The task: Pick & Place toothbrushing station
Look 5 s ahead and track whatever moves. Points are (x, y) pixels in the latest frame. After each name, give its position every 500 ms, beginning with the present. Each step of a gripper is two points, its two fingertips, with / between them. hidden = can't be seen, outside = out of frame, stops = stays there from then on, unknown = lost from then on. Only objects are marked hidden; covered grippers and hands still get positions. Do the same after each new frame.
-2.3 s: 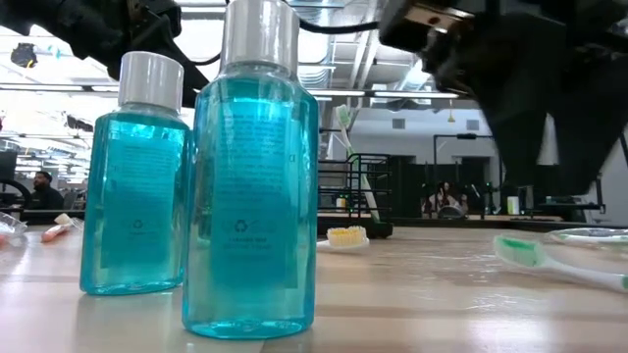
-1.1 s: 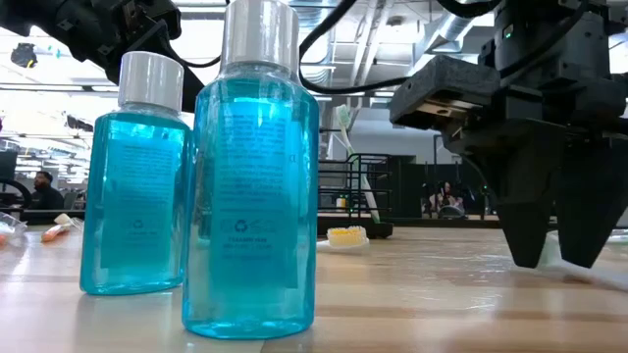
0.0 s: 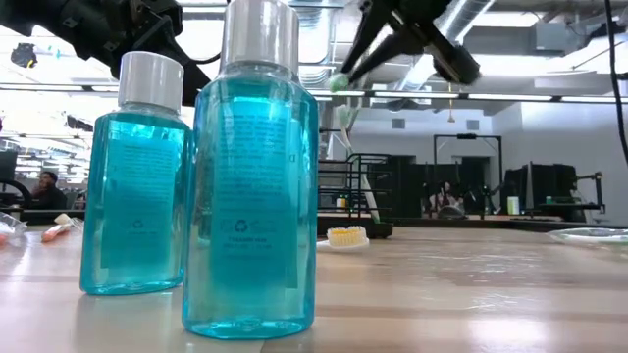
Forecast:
green and white toothbrush: (339, 83) (349, 81) (359, 79) (357, 85) (359, 85) (357, 86) (362, 85) (358, 84) (361, 76) (360, 93) (357, 118)
robot's left gripper: (210, 103)/(211, 88) (215, 106)/(217, 92) (215, 106)/(217, 92) (215, 106)/(218, 92) (205, 131)/(208, 118) (209, 125)/(213, 111) (210, 124)/(214, 111) (212, 121)/(215, 109) (213, 119)/(215, 108) (215, 116)/(217, 107) (216, 115)/(217, 108)
robot's right gripper: (344, 82)/(344, 82) (357, 85)/(357, 85) (359, 82)/(359, 82) (367, 80)/(367, 80) (357, 86)/(357, 86) (359, 75)/(359, 75) (364, 74)/(364, 74) (359, 76)/(359, 76) (358, 71)/(358, 71) (361, 80)/(361, 80) (357, 102)/(357, 102)

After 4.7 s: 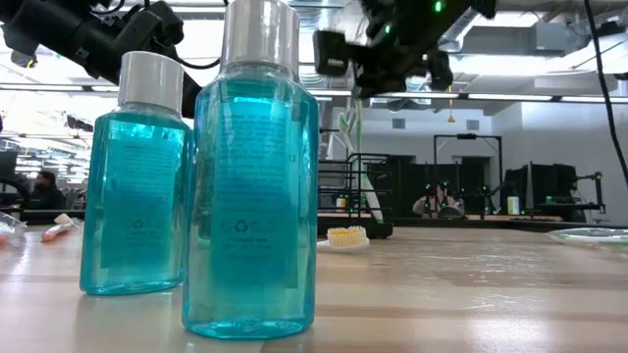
green and white toothbrush: (358, 108) (356, 123) (356, 133) (355, 158) stops
robot's left gripper: (216, 116)/(217, 108) (216, 115)/(217, 109) (216, 115)/(217, 109) (216, 117)/(217, 110) (215, 117)/(217, 111) outside outside outside outside (288, 4)/outside (287, 8)/outside
robot's right gripper: (357, 96)/(357, 96) (358, 106)/(358, 106) (358, 109)/(360, 110) (351, 97)/(373, 99) (369, 36)/(392, 40) outside outside (473, 62)/(486, 71) (581, 188)/(613, 199) outside outside

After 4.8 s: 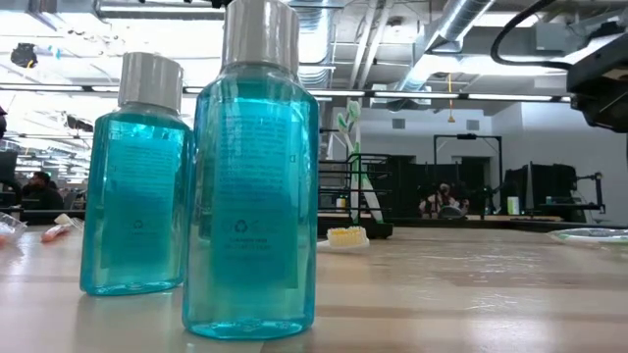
green and white toothbrush: (355, 161) (355, 161) (355, 161) (355, 161) (354, 157) (337, 162) (324, 173) stops
green and white toothbrush: (361, 170) (361, 170) (361, 170) (361, 170) (359, 166) (341, 168) (336, 187) (343, 196) stops
black wire caddy: (332, 190) (332, 190) (332, 190) (332, 190) (328, 186) (311, 183) (301, 188) stops
plastic-wrapped green toothbrush: (597, 237) (597, 237) (601, 241) (577, 244) (494, 189) (380, 85) (368, 61) (362, 48) (363, 19) (377, 20) (449, 93)
robot's left gripper: (288, 7)/outside (287, 8)/outside (287, 6)/outside (287, 6)/outside (286, 9)/outside (286, 11)/outside (286, 13)/outside (285, 15)/outside (285, 16)/outside (285, 16)/outside (289, 24)/(290, 2)
robot's right gripper: outside outside outside (600, 271)/(625, 278) (523, 245)/(526, 247) (362, 76)/(362, 76) (368, 67)/(369, 68) (361, 52)/(361, 53) (343, 0)/(343, 1) outside (461, 89)/(469, 99)

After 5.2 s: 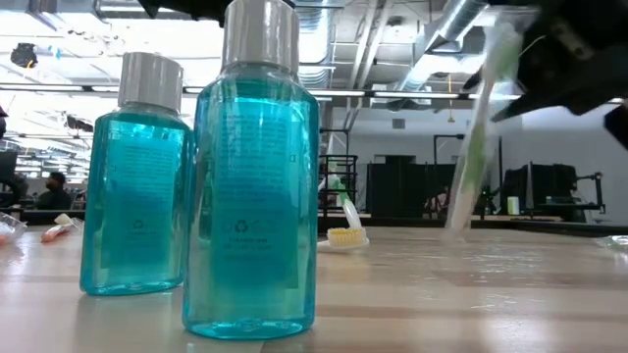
plastic-wrapped green toothbrush: (484, 127) (432, 259) (426, 261) stops
robot's left gripper: (292, 31)/(294, 8) (292, 30)/(294, 8) (292, 30)/(293, 8) (281, 59)/(287, 42) (279, 51)/(286, 33) (280, 51)/(287, 33) (272, 76)/(280, 60) (271, 83)/(279, 67) stops
robot's right gripper: (470, 91)/(494, 117) outside/(510, 44) (527, 85)/(500, 112) (463, 164)/(421, 167) (362, 118)/(350, 125) (332, 81)/(342, 97) (313, 126)/(324, 140) (333, 131)/(343, 141) (332, 131)/(341, 141) (332, 137)/(340, 146) (329, 142)/(338, 151)

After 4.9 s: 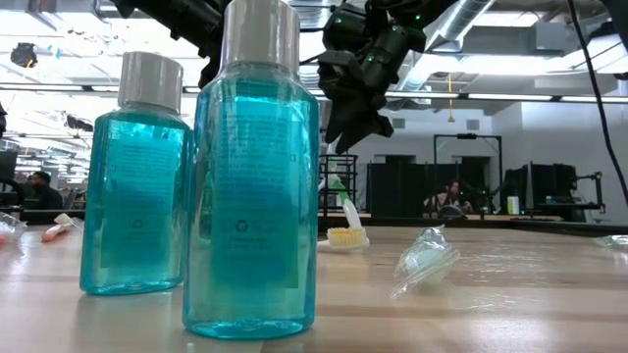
green and white toothbrush: (325, 175) (325, 175) (318, 186) stops
green and white toothbrush: (343, 196) (343, 196) (356, 220) (355, 222) (354, 223) (354, 223) (354, 223) (354, 223) (354, 223) (354, 223) (338, 222)
robot's left gripper: (273, 82)/(281, 67) (273, 82)/(281, 67) (269, 91)/(278, 76) (271, 90)/(279, 74) (274, 83)/(282, 67) (278, 79)/(285, 64) (279, 77)/(286, 61) (279, 78)/(285, 61) (278, 82)/(284, 66) (269, 104)/(275, 89) (266, 112)/(272, 98)
robot's right gripper: (329, 142)/(338, 151) (327, 142)/(334, 150) (317, 154)/(323, 160) (310, 107)/(316, 114) (365, 104)/(371, 112) (418, 82)/(434, 101) (377, 157)/(397, 173) (331, 158)/(345, 172) (344, 168)/(361, 182) (340, 178)/(356, 190) (323, 200)/(337, 211)

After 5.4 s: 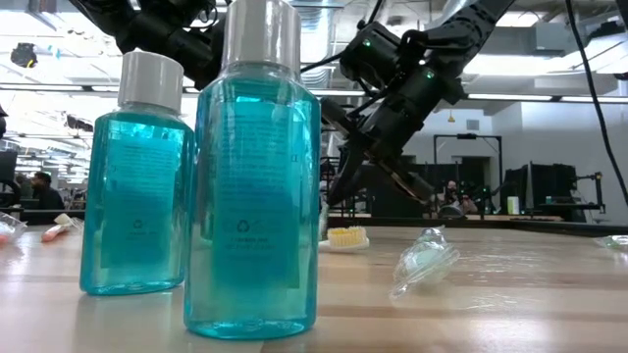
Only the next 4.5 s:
robot's left gripper: (266, 111)/(272, 97) (267, 110)/(273, 96) (267, 109)/(273, 95) (267, 109)/(273, 94) (268, 108)/(273, 94) (267, 108)/(273, 93) (267, 109)/(273, 94) (241, 145)/(250, 127) (238, 177)/(253, 161) (257, 210)/(275, 195)
robot's right gripper: (329, 202)/(329, 202) (322, 182)/(323, 183) (317, 179)/(336, 195) (313, 175)/(325, 187) (312, 174)/(324, 185) (274, 176)/(283, 186) (262, 154)/(262, 154) (252, 67)/(265, 96) (310, 60)/(324, 88) (317, 53)/(328, 82)

